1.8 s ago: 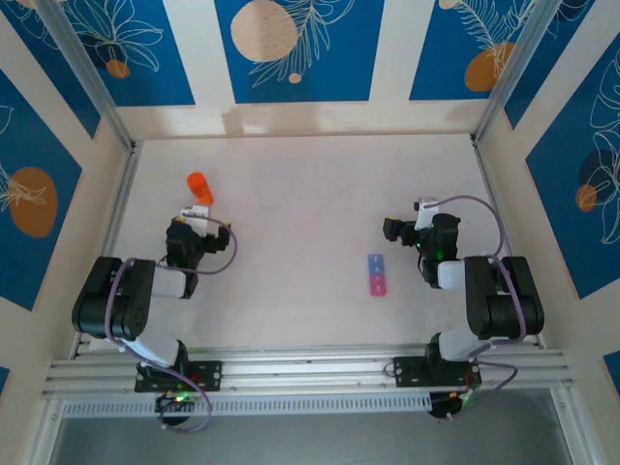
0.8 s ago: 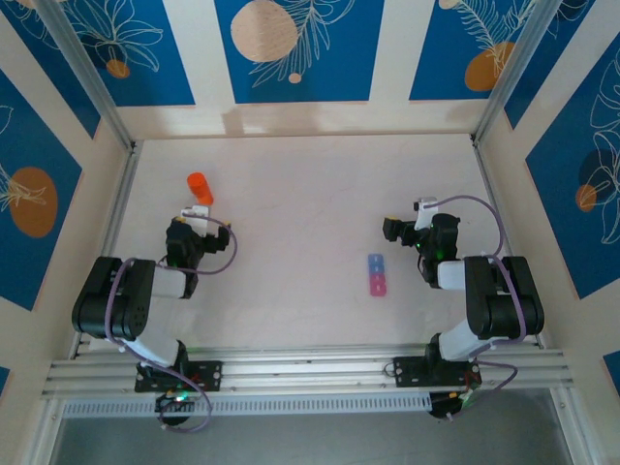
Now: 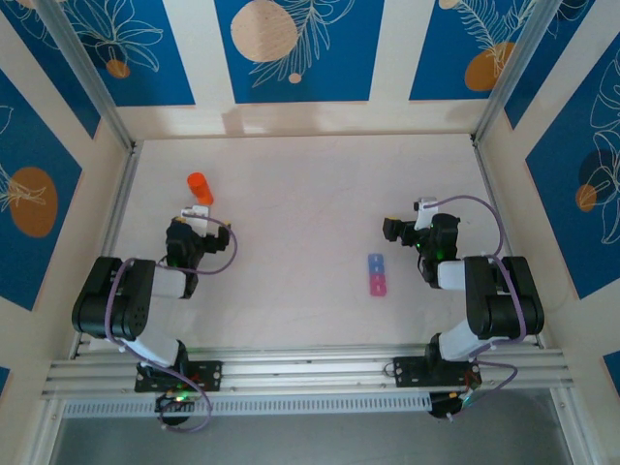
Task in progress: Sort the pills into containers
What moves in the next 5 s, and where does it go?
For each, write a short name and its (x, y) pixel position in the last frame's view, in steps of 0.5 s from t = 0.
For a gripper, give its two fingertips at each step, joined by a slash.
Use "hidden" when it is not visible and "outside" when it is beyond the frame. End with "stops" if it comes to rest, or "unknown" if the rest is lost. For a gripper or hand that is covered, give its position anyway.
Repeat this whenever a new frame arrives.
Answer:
robot's left gripper: (190, 218)/(223, 222) (190, 218)/(223, 222) (189, 219)/(222, 223) (188, 220)/(221, 223) (159, 219)/(195, 213) (151, 209)/(185, 194) (176, 200)/(207, 189) (181, 189)/(209, 181) (174, 196)/(202, 187) (184, 194)/(209, 188) (190, 186)/(210, 182)
robot's right gripper: (390, 217)/(419, 215) (390, 217)/(419, 215) (390, 217)/(419, 215) (390, 218)/(419, 216) (392, 206)/(424, 205) (373, 188)/(407, 188) (327, 240)/(350, 218) (328, 241)/(349, 216) (358, 240)/(391, 241) (368, 263)/(400, 268) (367, 268)/(400, 272)

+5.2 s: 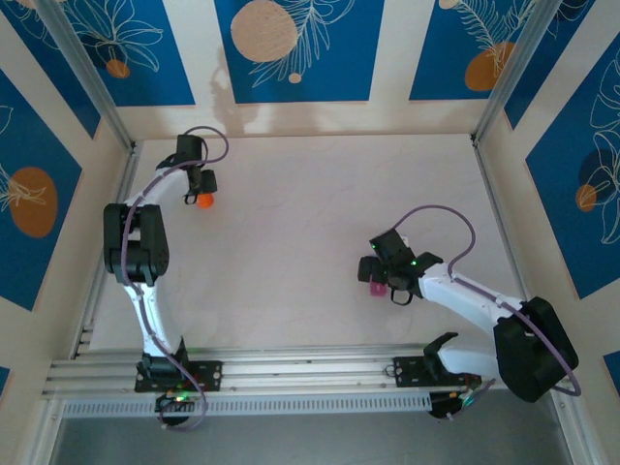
orange pill bottle: (201, 190) (202, 194) (233, 175) (257, 171) (301, 184) (323, 196) (321, 202) stops
blue and pink pill organizer: (377, 275) (377, 275) (370, 276) (347, 281) (324, 281) (314, 284) (316, 286) (310, 280) (298, 277) (307, 267) (315, 258)
robot's left gripper: (192, 188)/(208, 185) (195, 191)/(211, 189) (222, 173)/(238, 172) (246, 168)/(262, 169) (303, 175)/(316, 182) (321, 190)/(333, 198) (318, 190)/(334, 201) (304, 173)/(328, 184) (227, 205)/(255, 204) (218, 227)/(245, 224) (217, 228)/(244, 224)
robot's right gripper: (367, 270)/(400, 273) (365, 269)/(389, 271) (364, 274)/(378, 273) (341, 280)/(352, 275) (315, 285)/(324, 276) (309, 289)/(317, 280) (313, 291)/(321, 282) (303, 285)/(311, 274) (296, 279)/(300, 267) (302, 270)/(307, 251) (310, 257)/(319, 237)

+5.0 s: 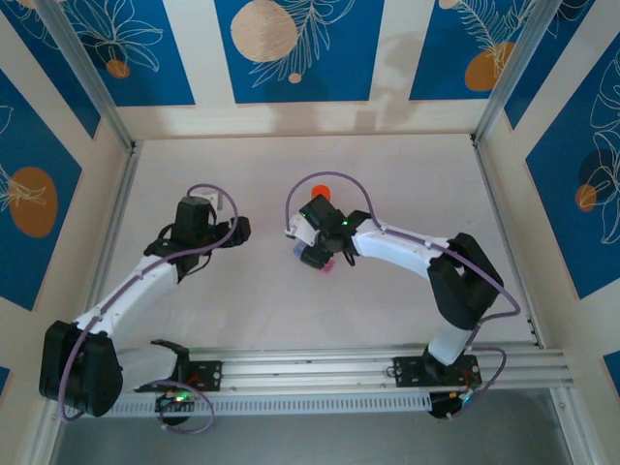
robot's left gripper: (217, 228)/(244, 224) (218, 230)/(245, 226) (221, 234)/(246, 229) (222, 234)/(247, 230) (234, 236)/(258, 236) (250, 244)/(270, 247) (252, 245)/(272, 250) (252, 244)/(272, 250) (256, 242)/(275, 250) (280, 238)/(291, 255) (294, 241)/(297, 259)
robot's right gripper: (310, 256)/(319, 237) (318, 272)/(330, 251) (333, 268)/(346, 248) (343, 246)/(361, 231) (344, 240)/(363, 244) (332, 248)/(346, 252) (327, 250)/(341, 253) (323, 249)/(338, 252) stops

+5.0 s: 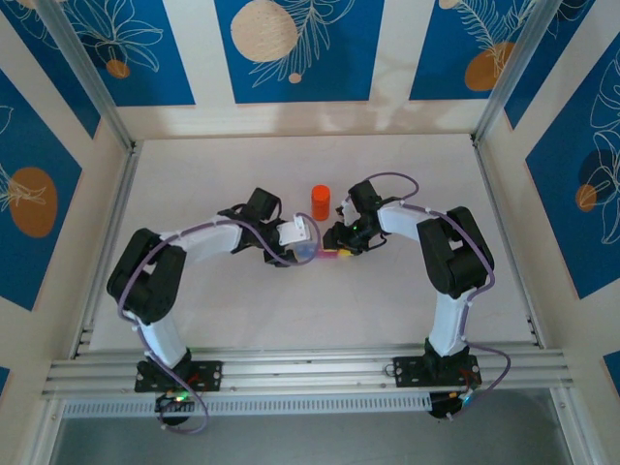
robot's left gripper: (294, 241)/(297, 259) (297, 246)/(298, 264) (299, 239)/(300, 259) (300, 243)/(301, 260) (301, 244)/(301, 257) (298, 243)/(299, 256) (300, 233)/(302, 247) (294, 221)/(297, 236) (289, 219)/(293, 234) (288, 222)/(292, 237) (289, 213)/(295, 229)

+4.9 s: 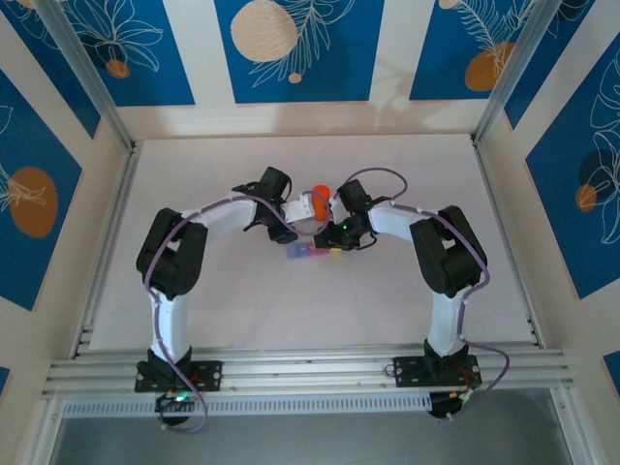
orange pill bottle: (321, 202) (321, 202) (321, 202) (321, 202) (321, 202) (321, 202) (320, 203) (323, 202) (338, 194) (342, 217) (339, 225)
robot's left gripper: (288, 220)/(293, 235) (281, 187)/(292, 204) (247, 187)/(267, 198) (197, 217)/(226, 223) (213, 239)/(238, 255) (211, 246)/(236, 263) (211, 246)/(236, 263) (216, 248)/(240, 266) (250, 218)/(270, 237) (315, 232)/(326, 261) (327, 227)/(340, 258)
robot's right gripper: (316, 247)/(327, 248) (315, 247)/(328, 248) (317, 242)/(332, 242) (324, 203)/(344, 199) (313, 196)/(342, 188) (305, 200)/(333, 191) (310, 206)/(328, 199) (313, 206)/(328, 200) (332, 196)/(349, 190) (340, 219)/(356, 213) (334, 226)/(349, 220)

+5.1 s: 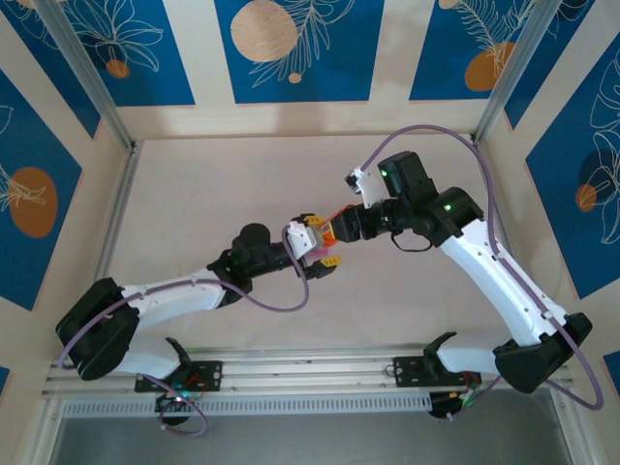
orange pill bottle: (338, 226) (335, 233) (335, 233) (335, 234) (335, 234) (334, 223) (331, 213) stops
robot's left gripper: (328, 225)/(341, 256) (333, 221)/(345, 253) (337, 230)/(343, 250) (338, 231)/(344, 251) (333, 232)/(341, 251) (334, 224)/(344, 240) (332, 214)/(343, 229) stops
robot's right gripper: (332, 228)/(347, 222) (331, 236)/(345, 230) (331, 238)/(345, 231) (331, 238)/(349, 230) (336, 238)/(359, 228) (348, 211)/(373, 207) (331, 197)/(357, 191) (330, 196)/(352, 192) (329, 200)/(352, 196) (328, 203)/(349, 199) (329, 209)/(343, 201)

